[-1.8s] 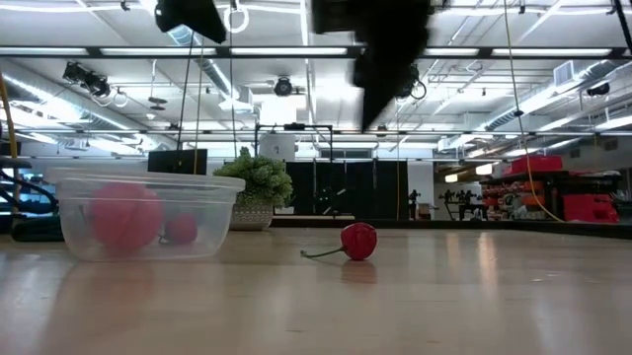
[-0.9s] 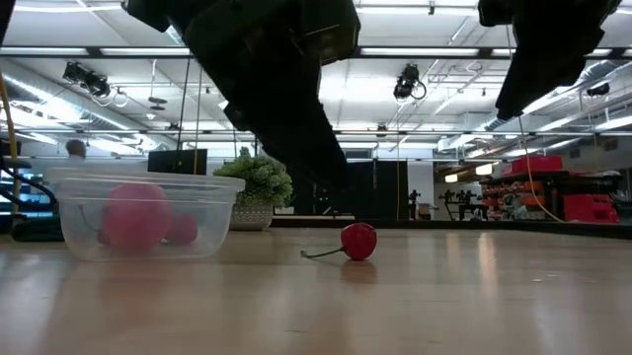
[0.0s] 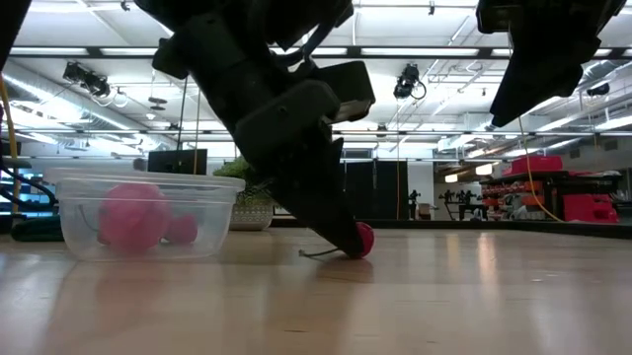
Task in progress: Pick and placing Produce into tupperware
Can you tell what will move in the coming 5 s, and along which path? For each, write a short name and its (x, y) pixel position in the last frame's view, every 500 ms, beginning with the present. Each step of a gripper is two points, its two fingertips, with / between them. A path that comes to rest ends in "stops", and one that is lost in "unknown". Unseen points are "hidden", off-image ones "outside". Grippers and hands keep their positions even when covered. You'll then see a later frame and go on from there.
red cherry with stem: (357, 241) (357, 223) (264, 152) (221, 184) (178, 216) (170, 224) stops
robot's left gripper: (355, 245)/(363, 248) (358, 228)/(361, 229) (265, 161)/(264, 159) (192, 160)/(186, 158) (189, 188)/(181, 190) (193, 188)/(187, 189) (201, 187)/(196, 188) (225, 182)/(223, 181) (239, 178)/(238, 176) (251, 92)/(251, 88) outside
robot's right gripper: (493, 114)/(495, 125) (491, 114)/(493, 124) (486, 111)/(489, 122) (481, 109)/(484, 120) (551, 107)/(542, 127) outside/(607, 153) outside outside outside outside (350, 80)/(347, 117)

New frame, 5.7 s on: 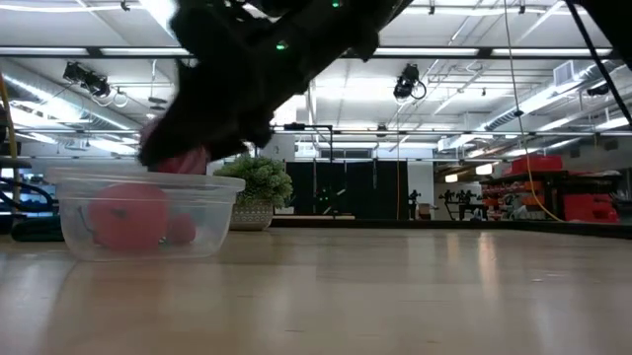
round red tomato: (131, 216) (112, 216) stops
purple striped onion: (175, 147) (185, 214) (163, 218) stops
robot's left gripper: (269, 11)/(271, 8) (263, 15)/(265, 12) (229, 4)/outside outside outside outside outside outside outside outside (170, 116)/(180, 114)
robot's right gripper: (143, 157)/(169, 167) (135, 182)/(161, 184) (272, 106)/(272, 127) (472, 107)/(436, 126) (577, 183)/(543, 190) (544, 144)/(521, 160) (545, 142)/(516, 156) (541, 140)/(515, 156) (534, 136)/(510, 153) (532, 135)/(509, 153) (529, 132)/(506, 151)

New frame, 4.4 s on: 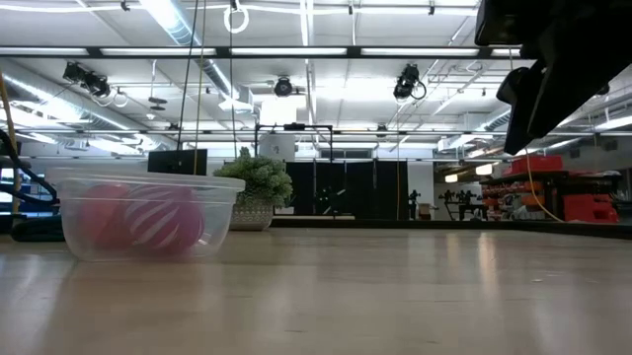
small red berry: hidden hidden (182, 143) (161, 187) hidden hidden hidden hidden hidden hidden hidden
robot's left gripper: outside (119, 108)/(127, 108) (164, 151)/(171, 153) (168, 183)/(175, 190) (125, 159)/(128, 159) outside outside outside outside outside (92, 89)/(99, 89)
robot's right gripper: (533, 135)/(509, 153) (529, 132)/(506, 151) (555, 125)/(524, 148) (591, 115)/(547, 143) (588, 116)/(545, 144) (576, 116)/(538, 142) (571, 112)/(534, 139) (560, 115)/(524, 140) (555, 114)/(521, 139) stops

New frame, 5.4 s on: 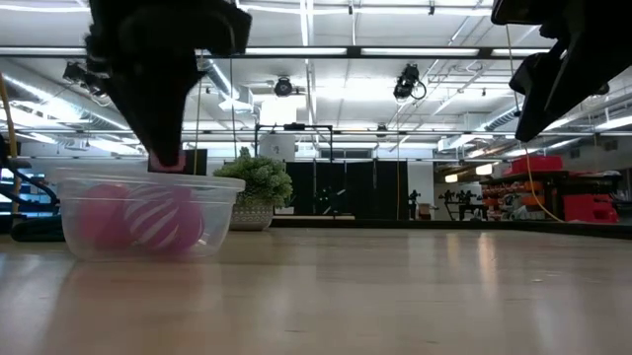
small pinkish-red fruit: (167, 158) (185, 185) (195, 214) (196, 230) stops
small red fruit: hidden hidden hidden hidden hidden hidden hidden hidden (241, 87) (230, 117) (213, 166)
robot's left gripper: (161, 157)/(169, 161) (194, 174)/(201, 177) (193, 173)/(205, 179) (199, 171)/(211, 179) (199, 171)/(211, 179) (200, 171)/(211, 178) (210, 111)/(217, 113) outside outside outside outside
robot's right gripper: (552, 113)/(521, 139) (552, 113)/(521, 139) (578, 118)/(536, 144) outside outside outside outside (363, 125)/(365, 132) (240, 69)/(248, 81) (177, 116)/(189, 124) (167, 174)/(184, 176)

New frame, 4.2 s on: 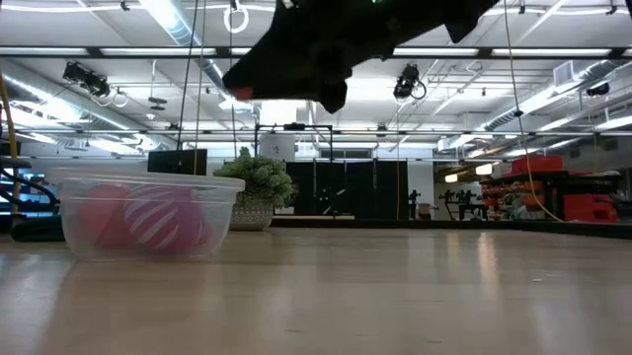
small red fruit: (241, 87) (223, 136) (206, 186) (199, 206) stops
robot's right gripper: (225, 79)/(234, 90) (167, 144)/(180, 148) (172, 169)/(192, 172) (143, 120)/(167, 137) outside/(69, 4) outside outside outside outside outside outside

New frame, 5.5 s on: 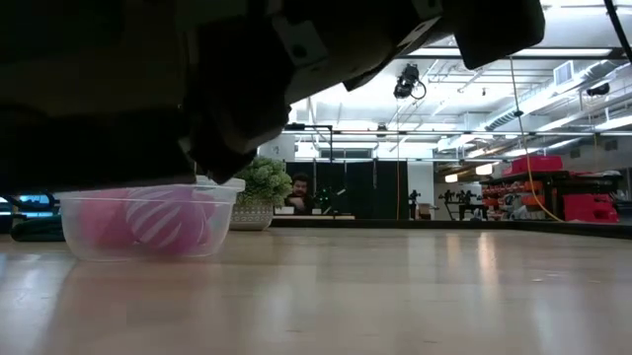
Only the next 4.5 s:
bright red pepper: hidden hidden hidden (8, 179) (158, 72) (163, 174) hidden hidden hidden hidden
robot's right gripper: outside outside outside outside (133, 51)/(160, 71) (154, 152)/(178, 157) (176, 87)/(200, 103) outside outside outside/(545, 13)

